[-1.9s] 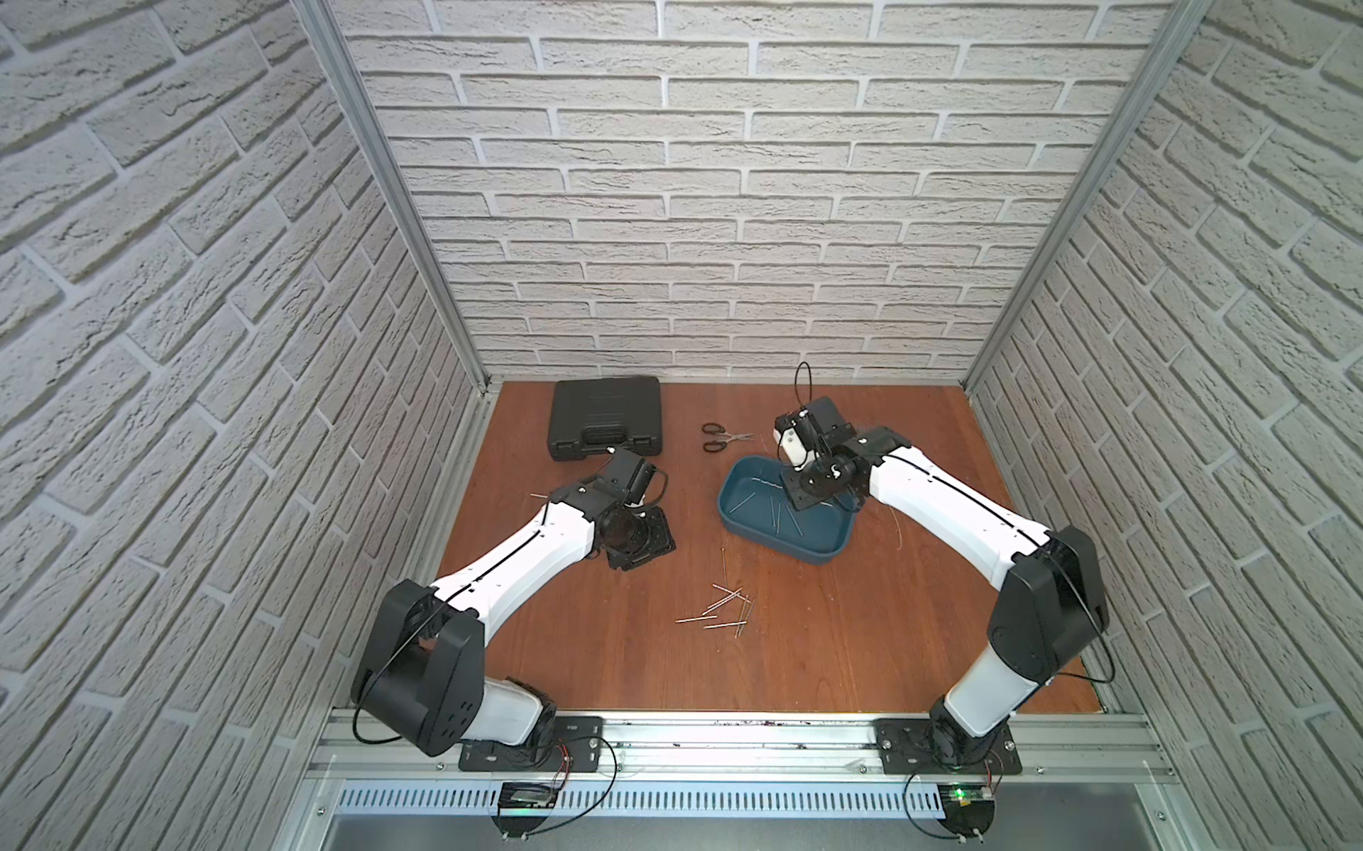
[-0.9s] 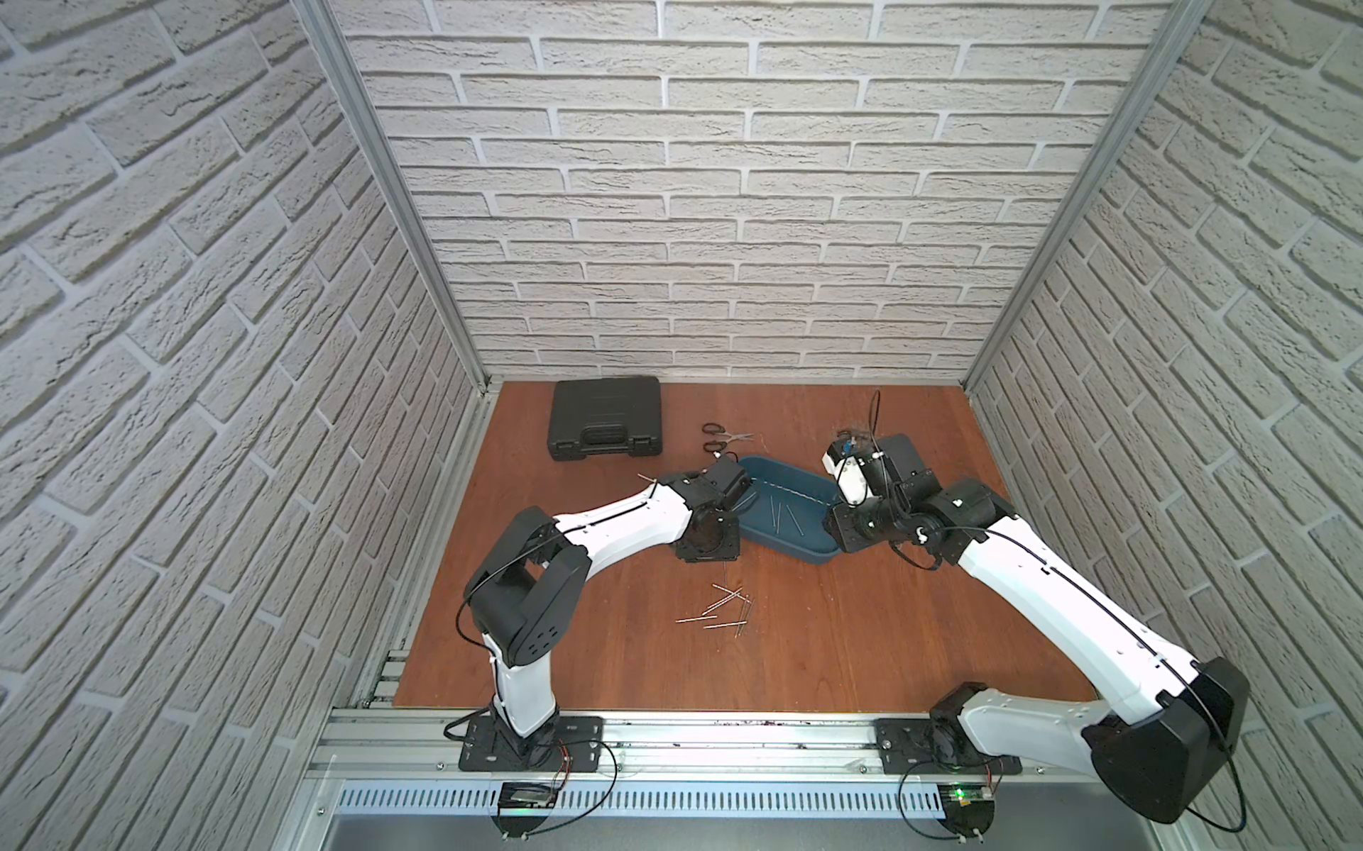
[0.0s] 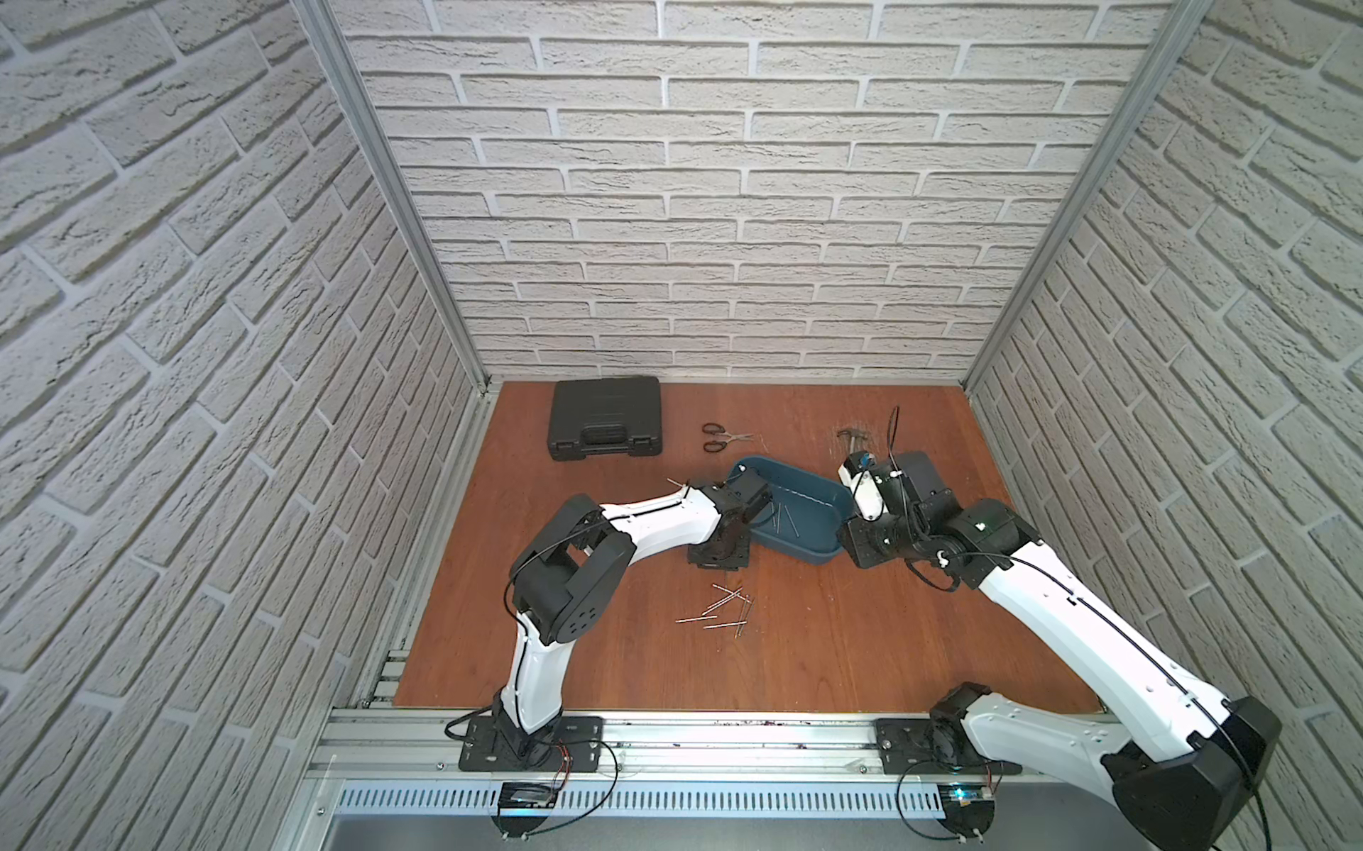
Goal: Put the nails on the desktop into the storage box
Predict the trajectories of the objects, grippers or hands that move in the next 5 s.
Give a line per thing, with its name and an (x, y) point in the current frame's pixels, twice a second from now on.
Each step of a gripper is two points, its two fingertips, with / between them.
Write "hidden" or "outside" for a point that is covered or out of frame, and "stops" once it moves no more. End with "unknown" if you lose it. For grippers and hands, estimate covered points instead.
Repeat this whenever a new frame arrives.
thin metal nail: hidden hidden hidden (709, 570) (688, 553) (681, 551) hidden hidden hidden hidden (673, 557)
left gripper: (711, 562)/(733, 564) (713, 562)/(733, 564) (709, 563)/(724, 564) (703, 564)/(713, 564) (684, 551)/(694, 551) (677, 547)/(694, 545) (673, 551)/(692, 548) (669, 555)/(690, 551) (670, 554)/(690, 550) (669, 551)/(689, 547) (667, 534)/(690, 528)

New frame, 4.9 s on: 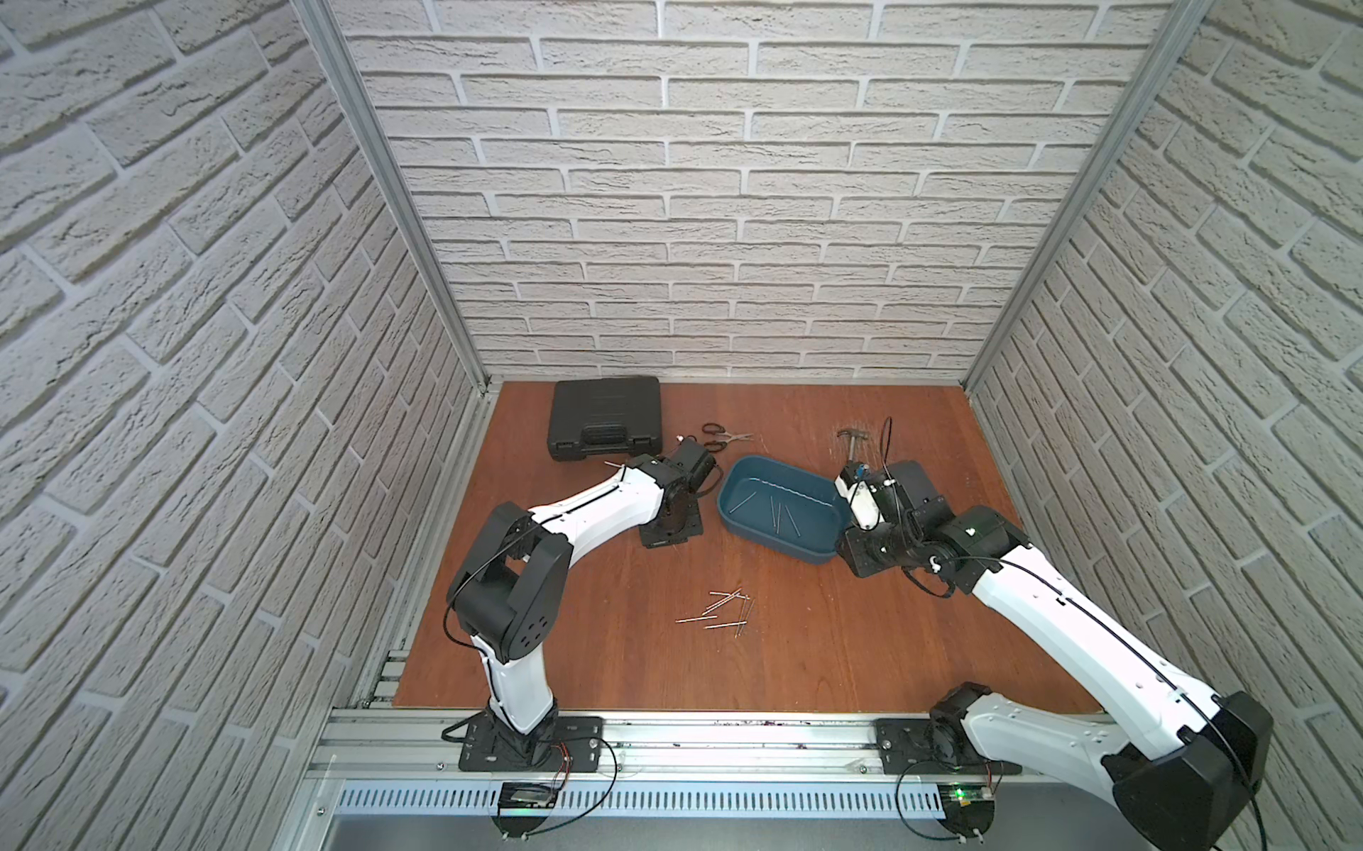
thin metal nail: (673, 557) (673, 557) (673, 557) (673, 557) (673, 557) (674, 558) (678, 560) (682, 552) (717, 525) (756, 500) (758, 506)
left gripper: (662, 545)/(686, 538) (684, 491)/(709, 487) (662, 540)/(685, 533) (662, 545)/(684, 538) (662, 552)/(681, 545) (664, 553)/(681, 547) (668, 550)/(677, 548) (669, 540)/(678, 538) (702, 512)/(711, 510) (739, 485)/(747, 483) (741, 485)/(762, 479)

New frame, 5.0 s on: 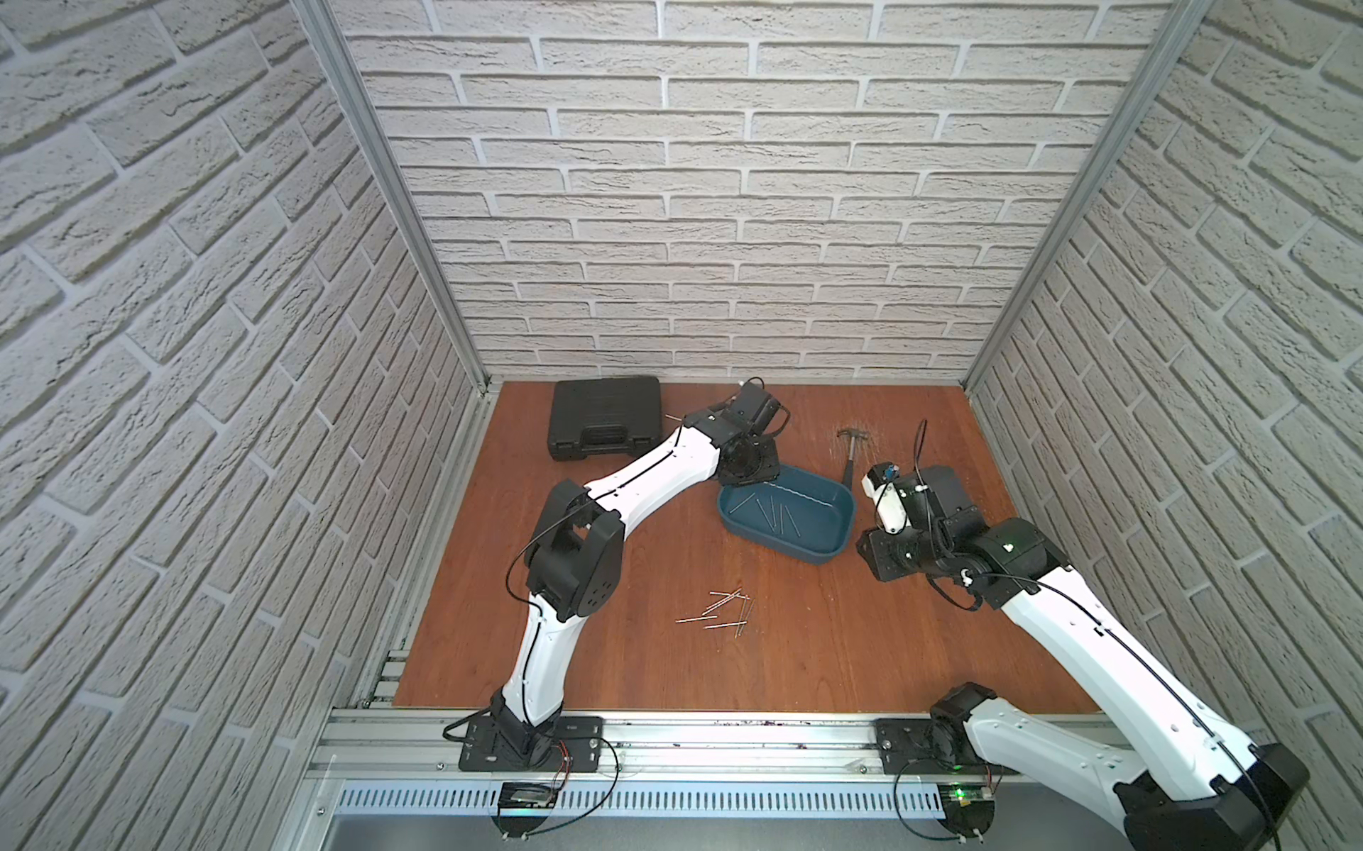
left gripper: (741, 485)/(762, 479) (699, 502)/(722, 498) (669, 553)/(694, 550) (640, 583)/(666, 579) (612, 583)/(636, 573) (584, 583)/(607, 568) (573, 591)/(596, 575) (562, 599)/(586, 582) (552, 606)/(575, 589) stops
right gripper: (873, 577)/(897, 568) (858, 570)/(882, 562) (822, 587)/(846, 579) (785, 599)/(809, 593) (747, 603)/(772, 603) (709, 606)/(735, 613) (699, 613)/(724, 619) (689, 619)/(713, 625) (679, 625)/(703, 632) stops

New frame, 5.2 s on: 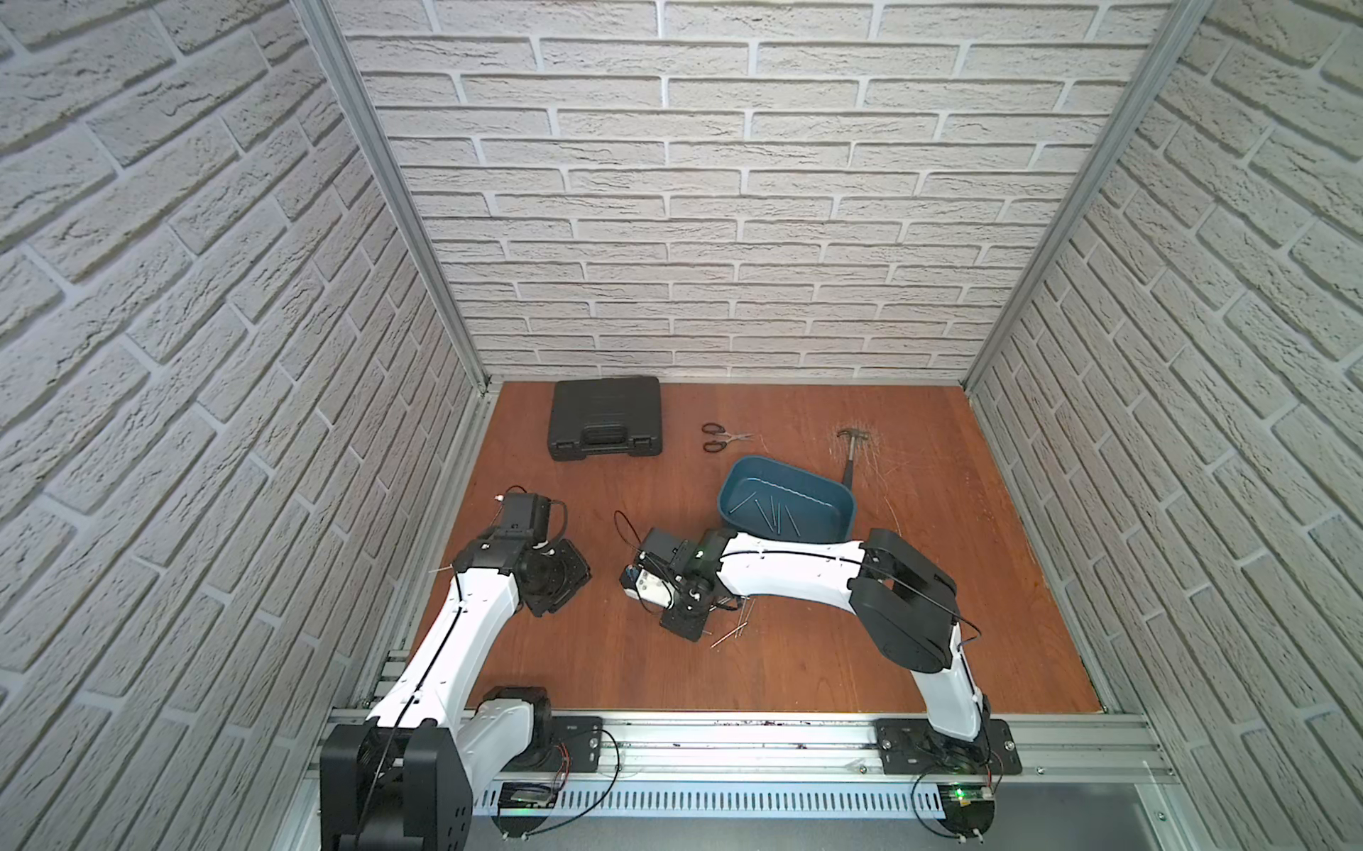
silver nail: hidden (690, 628) (690, 628) (690, 628) (690, 628) (690, 628) (691, 629) (692, 629) (696, 615) (743, 545) (794, 506)
left gripper: (552, 608)/(575, 591) (553, 608)/(577, 591) (556, 615)/(581, 598) (555, 628)/(581, 611) (552, 639)/(577, 622) (552, 640)/(577, 623) (552, 640)/(577, 623) (552, 640)/(577, 623) (554, 632)/(579, 615) (592, 594)/(618, 579) (639, 585)/(664, 577)
right gripper: (673, 625)/(694, 634) (675, 606)/(696, 616) (675, 610)/(696, 619) (671, 621)/(693, 629) (667, 628)/(686, 636) (667, 628)/(683, 636) (669, 628)/(681, 634) (670, 628)/(678, 632) (679, 613)/(686, 617) (733, 540)/(739, 545) (782, 500)/(788, 502)

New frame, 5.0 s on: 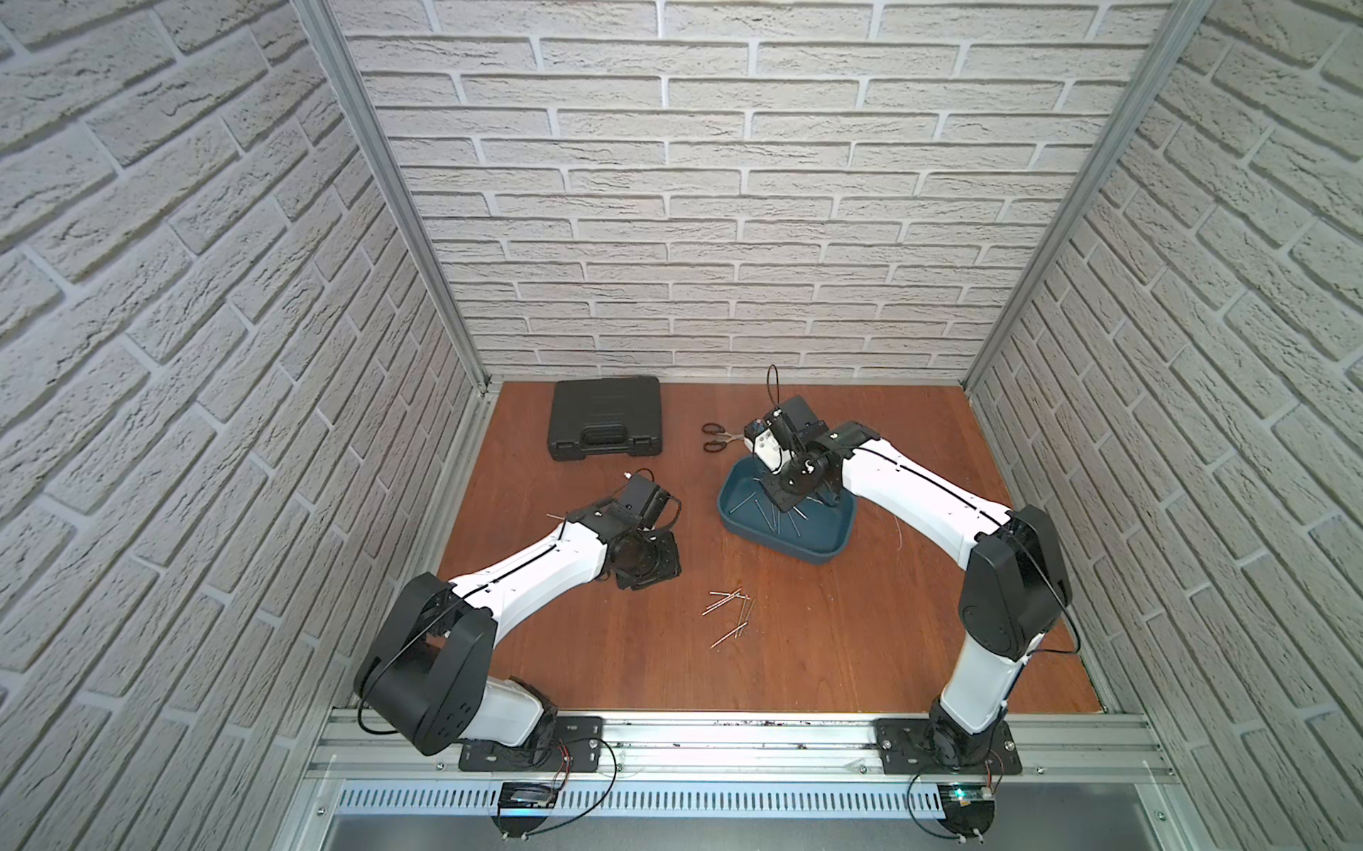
left gripper: (639, 585)/(664, 577) (655, 587)/(681, 582) (675, 594)/(700, 594) (704, 617)/(727, 626) (718, 634)/(739, 645) (718, 634)/(737, 645) (717, 635)/(735, 645) stops
right gripper: (782, 500)/(788, 502) (782, 498)/(795, 495) (785, 502)/(805, 495) (803, 530)/(825, 519) (812, 540)/(836, 529) (816, 545)/(839, 535) stops

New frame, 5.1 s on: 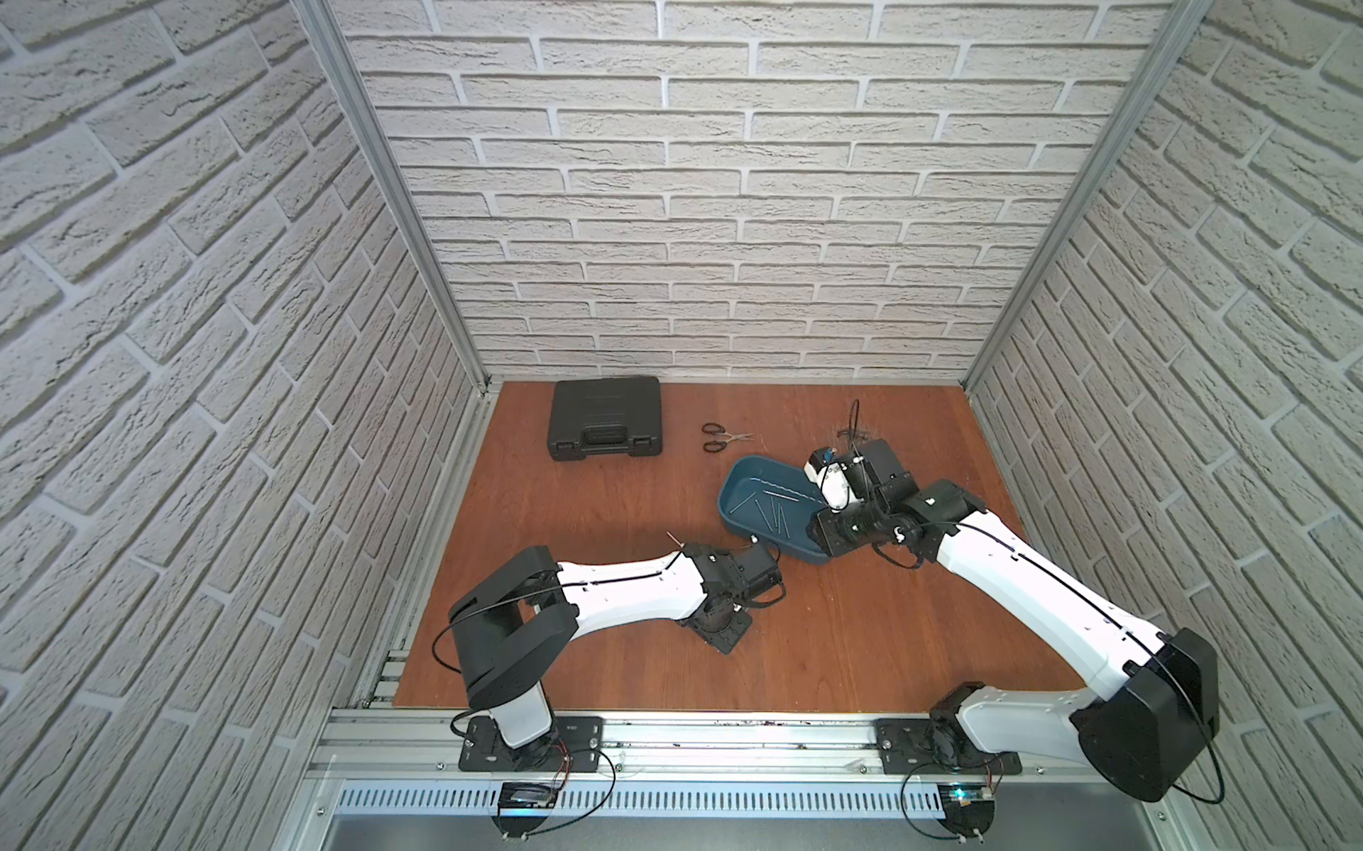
left gripper: (718, 636)/(724, 643) (726, 589)/(733, 594) (737, 547)/(744, 551) (745, 511)/(756, 516) (738, 510)/(760, 518) (703, 536)/(726, 543) (658, 574)/(684, 579) (649, 603)/(675, 606) (649, 616)/(675, 620) stops
right gripper: (822, 551)/(845, 540) (826, 547)/(850, 538) (837, 553)/(860, 544) (845, 558)/(869, 549) (842, 560)/(865, 551) (822, 560)/(845, 551) (760, 570)/(782, 560) (751, 602)/(772, 591) (745, 616)/(765, 607) stops

